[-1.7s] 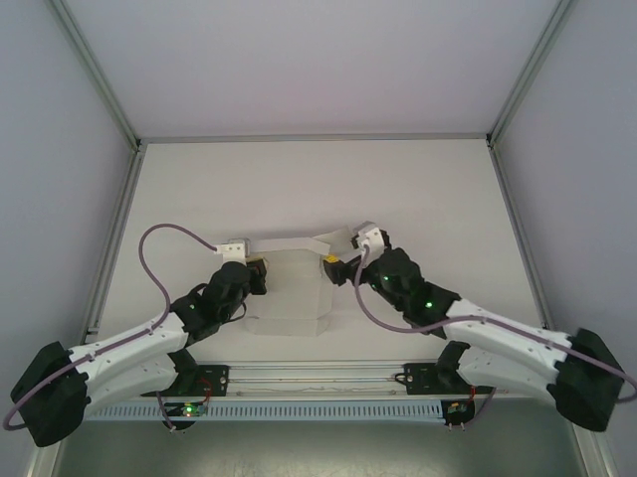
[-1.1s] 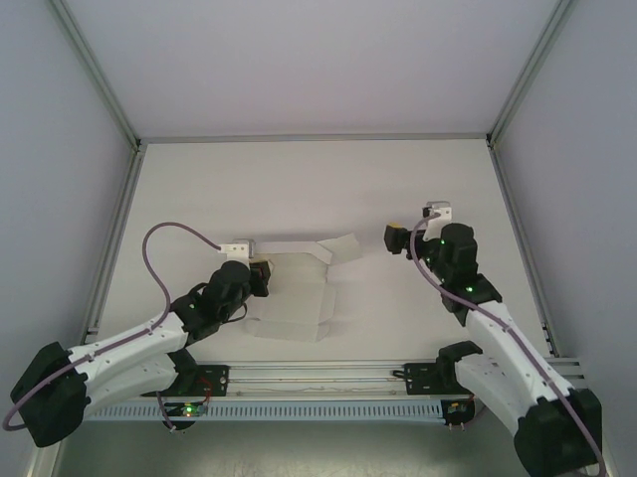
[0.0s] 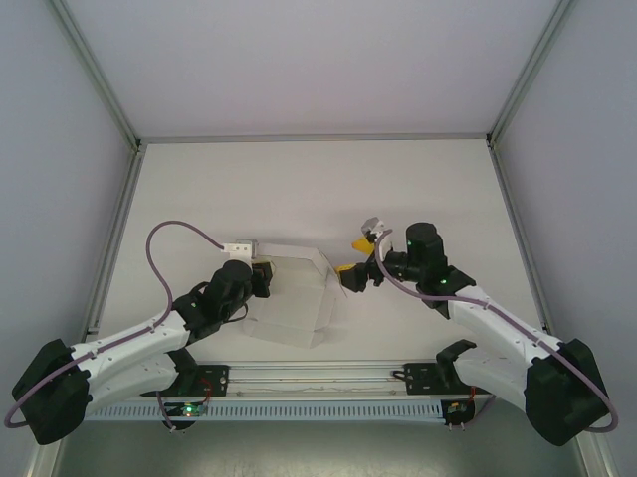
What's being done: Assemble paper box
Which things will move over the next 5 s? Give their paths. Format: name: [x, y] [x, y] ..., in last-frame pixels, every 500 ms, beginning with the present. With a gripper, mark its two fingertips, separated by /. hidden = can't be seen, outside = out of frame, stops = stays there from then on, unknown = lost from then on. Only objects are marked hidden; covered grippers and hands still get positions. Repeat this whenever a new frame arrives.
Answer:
white paper box: [290, 291] [289, 291] [290, 287] [294, 281] [298, 269] [304, 267] [311, 264] [317, 261] [303, 266] [289, 270] [283, 272]
robot's left gripper: [268, 264]/[269, 264] [269, 263]/[270, 263] [270, 262]/[271, 263] [270, 261]/[271, 261] [269, 255]/[270, 255] [271, 253]/[273, 252] [273, 253]/[274, 252] [281, 247]/[282, 247] [270, 248]/[271, 247] [249, 259]/[250, 258] [246, 264]/[247, 263]
robot's right gripper: [335, 267]/[351, 244] [324, 283]/[337, 259] [316, 276]/[331, 255] [319, 256]/[331, 245] [328, 232]/[329, 232] [342, 232]/[342, 232] [347, 233]/[348, 234] [354, 228]/[355, 228] [336, 222]/[373, 232] [303, 248]/[340, 242] [304, 253]/[335, 236]

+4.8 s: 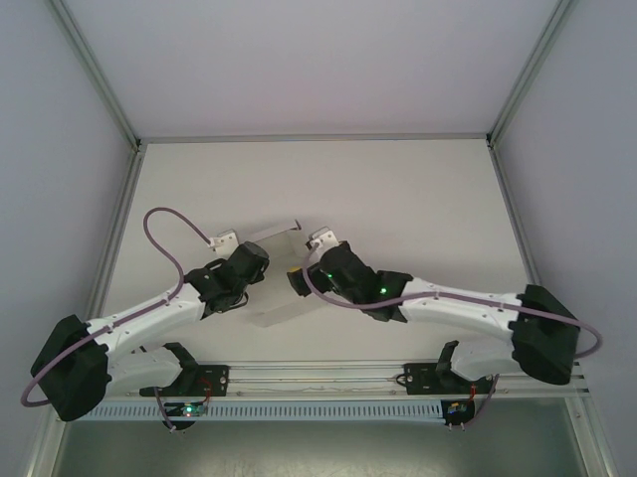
white paper box: [281, 272] [286, 273] [292, 273] [297, 273] [300, 272] [304, 271] [304, 271] [301, 273] [299, 275] [301, 274] [305, 271]
robot's left gripper: [245, 262]/[246, 262] [249, 264]/[251, 264] [251, 265]/[252, 264] [256, 265]/[257, 265] [263, 257]/[264, 256] [265, 259]/[267, 258] [265, 259]/[266, 259] [259, 261]/[260, 260] [263, 263]/[264, 262] [265, 263]/[267, 263] [268, 260]/[270, 260]
robot's right gripper: [293, 267]/[325, 248] [305, 250]/[331, 236] [304, 243]/[315, 237] [312, 237]/[314, 236] [329, 230]/[330, 230] [331, 235]/[332, 235] [323, 235]/[346, 230] [317, 246]/[344, 231] [322, 244]/[335, 238] [322, 246]/[329, 242] [328, 235]/[328, 235]

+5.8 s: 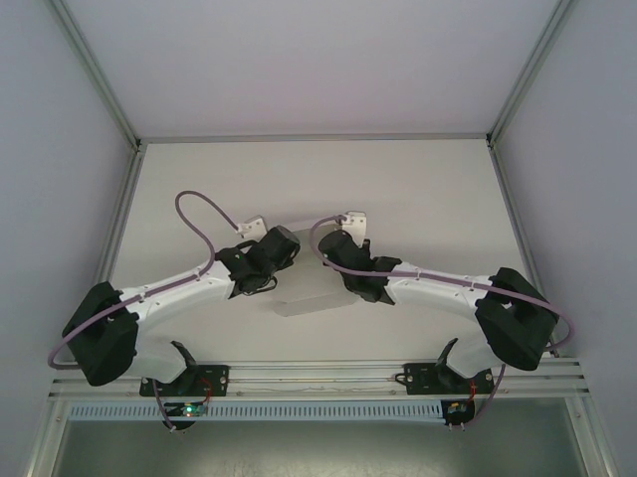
robot's left gripper: [272, 252]/[273, 252] [276, 250]/[278, 249] [252, 258]/[282, 257] [253, 258]/[278, 257] [271, 249]/[280, 248] [271, 233]/[272, 233] [266, 238]/[276, 237] [265, 240]/[298, 242] [251, 243]/[285, 239] [261, 249]/[284, 241] [276, 246]/[287, 242]
robot's right gripper: [343, 233]/[343, 233] [342, 234]/[342, 234] [354, 228]/[354, 228] [346, 229]/[346, 229] [335, 239]/[335, 239] [333, 238]/[333, 238] [335, 241]/[335, 241] [341, 242]/[341, 242] [338, 241]/[338, 241] [336, 249]/[336, 249] [338, 250]/[338, 250]

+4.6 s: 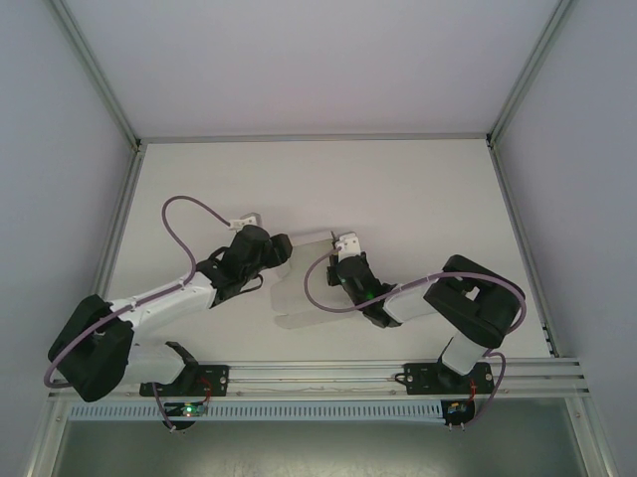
robot's left gripper: [265, 248]/[286, 241] [278, 245]/[288, 241] [283, 243]/[292, 240] [285, 244]/[293, 241] [287, 245]/[295, 243] [279, 250]/[297, 248] [269, 262]/[285, 262] [284, 264]/[295, 265] [286, 252]/[290, 252] [275, 236]/[276, 236] [270, 243]/[272, 243]
robot's right gripper: [335, 249]/[335, 249] [339, 251]/[339, 251] [339, 251]/[349, 250] [339, 253]/[350, 251] [343, 249]/[344, 249] [346, 251]/[346, 251] [346, 251]/[347, 251] [345, 251]/[346, 251] [340, 251]/[341, 250] [338, 236]/[339, 236] [334, 241]/[334, 241]

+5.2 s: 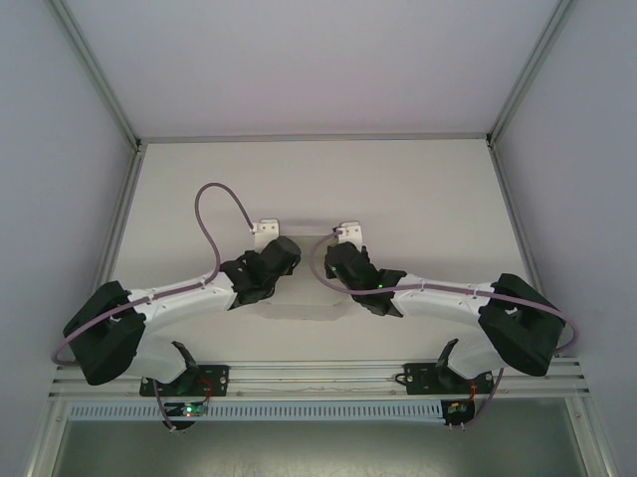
white paper box: [304, 270] [303, 277] [303, 284] [304, 282] [313, 273] [316, 271] [318, 271] [318, 271] [318, 270] [318, 268] [312, 254]
robot's left gripper: [275, 247]/[276, 246] [271, 244]/[273, 244] [293, 252]/[295, 252] [303, 254]/[304, 256] [313, 253]/[313, 255] [322, 244]/[323, 258] [325, 212]/[337, 242] [224, 225]/[267, 233] [201, 263]/[242, 261] stops
robot's right gripper: [334, 244]/[337, 244] [302, 259]/[334, 249] [343, 246]/[377, 240] [383, 250]/[417, 254] [382, 255]/[415, 261] [383, 257]/[415, 262] [381, 260]/[414, 265] [370, 258]/[401, 258] [316, 254]/[333, 238] [322, 249]/[331, 241] [334, 251]/[340, 248]

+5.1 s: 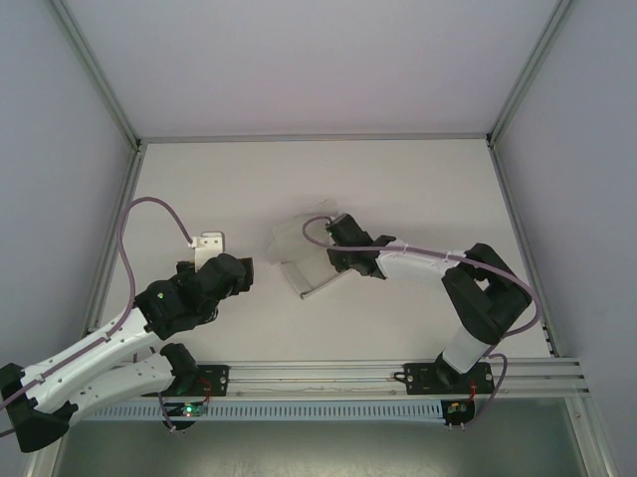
white paper box: [311, 250] [315, 249] [320, 247] [323, 244] [326, 236] [317, 238] [314, 241] [314, 246] [311, 248] [308, 247] [305, 246]
robot's left gripper: [202, 263]/[243, 261] [214, 262]/[254, 262] [254, 262]/[287, 261] [281, 254]/[302, 252] [283, 251]/[301, 250] [280, 244]/[289, 244] [282, 244]/[284, 244] [272, 251]/[291, 252] [260, 255]/[291, 254] [274, 265]/[285, 263] [271, 261]/[285, 258]
robot's right gripper: [336, 250]/[342, 248] [342, 265]/[348, 265] [344, 266]/[345, 266] [346, 265]/[346, 265] [346, 255]/[346, 255] [345, 253]/[346, 253] [344, 250]/[344, 250] [342, 259]/[343, 259] [337, 265]/[337, 265] [332, 261]/[332, 261] [332, 261]/[333, 261]

